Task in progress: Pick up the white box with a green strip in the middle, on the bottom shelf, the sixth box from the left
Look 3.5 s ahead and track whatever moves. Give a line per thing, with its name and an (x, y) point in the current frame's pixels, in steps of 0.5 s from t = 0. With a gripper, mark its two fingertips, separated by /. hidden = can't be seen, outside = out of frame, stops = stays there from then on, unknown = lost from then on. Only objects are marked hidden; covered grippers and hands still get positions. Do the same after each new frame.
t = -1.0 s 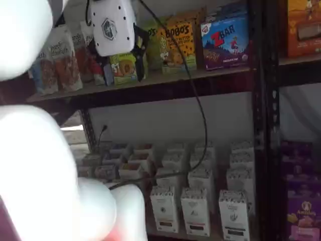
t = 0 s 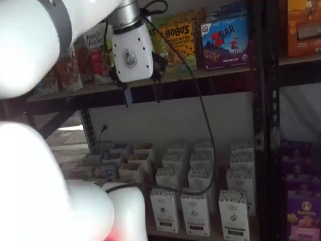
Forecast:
gripper: (131, 101)/(158, 97) (146, 134)/(172, 132) (161, 164)/(186, 161) (165, 183)/(189, 181) (172, 194)/(194, 191) (180, 196)/(202, 193) (194, 199)/(216, 198) (203, 199)/(224, 198)

